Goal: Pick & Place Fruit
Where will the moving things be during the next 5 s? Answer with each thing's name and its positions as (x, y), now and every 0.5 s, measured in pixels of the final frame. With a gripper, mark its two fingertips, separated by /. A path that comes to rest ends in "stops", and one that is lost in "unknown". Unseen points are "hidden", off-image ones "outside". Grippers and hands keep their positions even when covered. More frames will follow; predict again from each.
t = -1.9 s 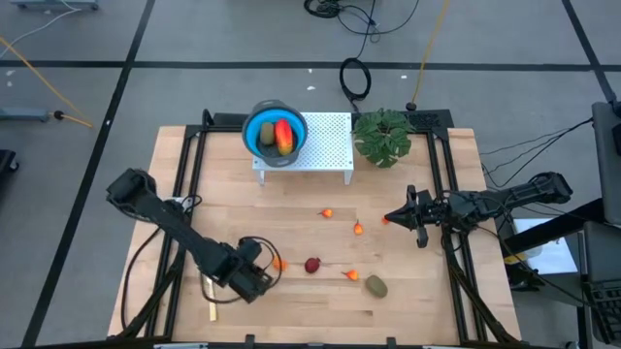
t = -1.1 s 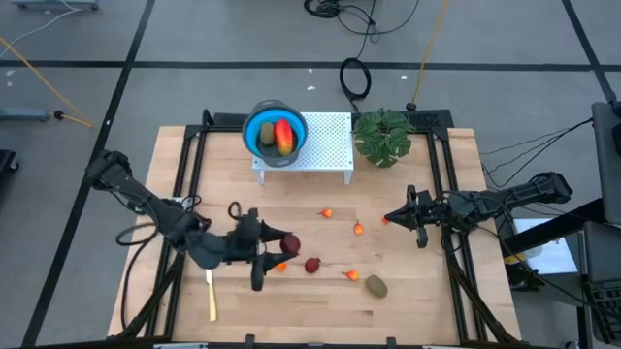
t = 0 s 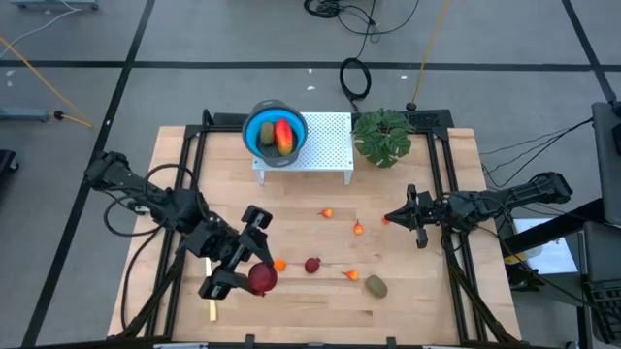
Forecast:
dark red pomegranate: (263, 277) (276, 214) (281, 183) (292, 184) (299, 173) (288, 140) (268, 129) (268, 135) (271, 141) (272, 145) (275, 150)
robot's left gripper: (268, 270)/(255, 293) (282, 204)/(271, 221) (286, 178)/(278, 179) (294, 178)/(296, 183) (298, 164)/(307, 170) (287, 132)/(297, 138) (262, 117)/(273, 125) (257, 130)/(266, 139) (262, 133)/(269, 144) (260, 133)/(268, 146) (257, 125)/(268, 143)
robot's right gripper: (385, 217)/(385, 217) (385, 217)/(385, 217) (385, 217)/(385, 217) (385, 217)/(385, 217) (385, 217)/(385, 217) (384, 209)/(384, 209) (384, 205)/(384, 205) stops

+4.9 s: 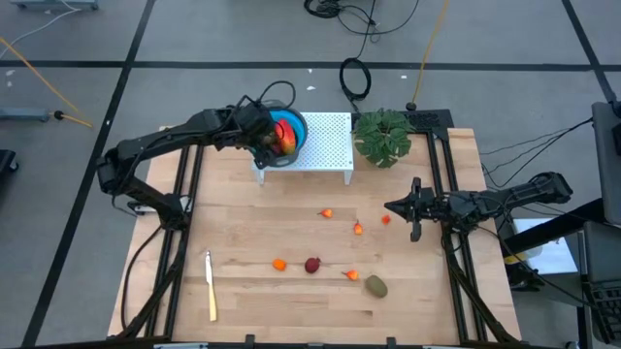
robot's left gripper: (260, 129)/(269, 147) (252, 119)/(264, 132) (258, 158)/(259, 160) (260, 184)/(260, 184) (248, 193)/(248, 193) (240, 197)/(240, 198) (241, 200)/(241, 200) (241, 192)/(241, 193) (240, 188)/(240, 189) stops
robot's right gripper: (384, 205)/(384, 205) (389, 200)/(389, 200) (386, 215)/(386, 215) (375, 226)/(375, 226) (358, 229)/(358, 229) (360, 226)/(360, 226) (376, 224)/(377, 219) (388, 220)/(389, 207) (386, 224)/(387, 209) (384, 229)/(385, 215) (385, 230)/(385, 217)

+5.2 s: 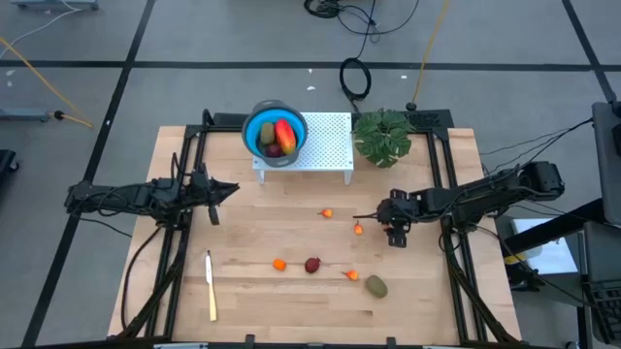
small red-orange fruit: hidden hidden hidden hidden hidden (340, 162) (338, 161) (332, 159) (308, 143) (291, 133) (284, 134)
robot's right gripper: (383, 229)/(384, 216) (382, 227)/(383, 217) (381, 225)/(382, 219) (357, 221)/(358, 215) (330, 189)/(330, 185) (339, 154)/(336, 157) (336, 161)/(336, 160) (328, 161)/(330, 155) (302, 145)/(305, 137) (287, 135)/(289, 129) (282, 139)/(284, 132)

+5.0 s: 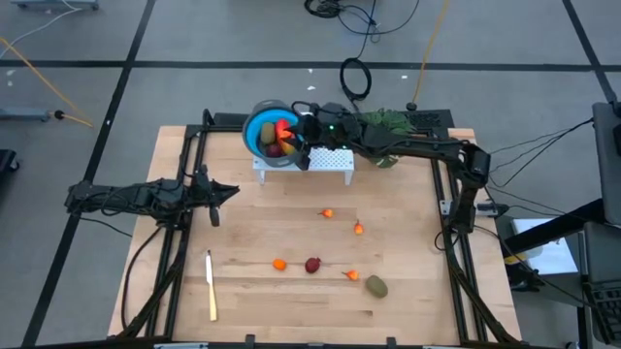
small red-orange fruit: (284, 134) (285, 137) (278, 143) (267, 174) (265, 177) (263, 179) (263, 179) hidden hidden hidden (261, 155)
robot's left gripper: (239, 189)/(240, 190) (239, 189)/(240, 190) (234, 171)/(234, 171) (244, 166)/(245, 170) (260, 168)/(260, 179) (270, 171)/(270, 184) (272, 175)/(271, 181) (273, 177)/(272, 181) (273, 178)/(273, 182) (273, 176)/(272, 179) (268, 150)/(269, 154)
robot's right gripper: (282, 139)/(284, 132) (282, 141)/(284, 135) (275, 147)/(276, 140) (264, 178)/(262, 168) (260, 182)/(259, 172) (260, 184)/(259, 174) (260, 186)/(260, 175) (262, 187)/(261, 177) (267, 187)/(267, 177) (277, 180)/(277, 166) (312, 173)/(315, 158)

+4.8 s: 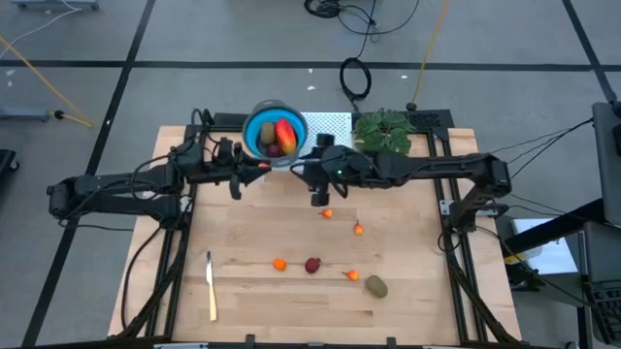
small red-orange fruit: (264, 166) (256, 140) (262, 135) (260, 124) hidden hidden (262, 147) stops
robot's left gripper: (271, 163)/(271, 167) (261, 135)/(264, 139) (267, 131)/(270, 135) (264, 127)/(267, 131) (258, 133)/(261, 137) (257, 130)/(263, 137) (250, 122)/(257, 132) (249, 141)/(252, 146) (243, 159)/(243, 159) (238, 174)/(238, 174) (239, 175)/(239, 177)
robot's right gripper: (299, 173)/(301, 157) (328, 173)/(331, 159) (346, 168)/(350, 156) (357, 169)/(362, 157) (357, 169)/(362, 157) (357, 169)/(362, 157) (356, 170)/(360, 159) (348, 193)/(349, 181) (344, 209)/(345, 198) (340, 227)/(342, 215) (351, 231)/(357, 223)

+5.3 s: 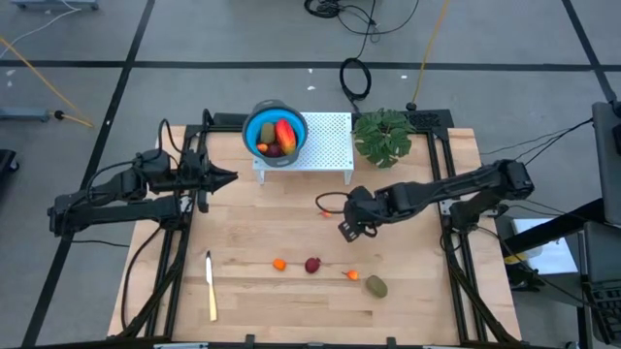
small red-orange fruit: hidden hidden hidden hidden hidden hidden hidden (336, 219) (334, 210) (332, 200) (331, 195)
robot's left gripper: (239, 175)/(239, 177) (239, 174)/(239, 175) (238, 172)/(239, 173) (238, 172)/(239, 173) (238, 172)/(239, 173) (238, 172)/(239, 173) (238, 172)/(239, 173) (240, 172)/(240, 173) (257, 170)/(257, 172) (281, 165)/(279, 180) (313, 174)/(311, 195)
robot's right gripper: (351, 224)/(360, 218) (357, 229)/(366, 225) (356, 228)/(365, 225) (353, 229)/(362, 225) (355, 230)/(363, 227) (355, 234)/(363, 230) (355, 233)/(361, 231) (330, 221)/(331, 218) (330, 204)/(330, 197) (329, 198)/(329, 190) (329, 198)/(329, 190)

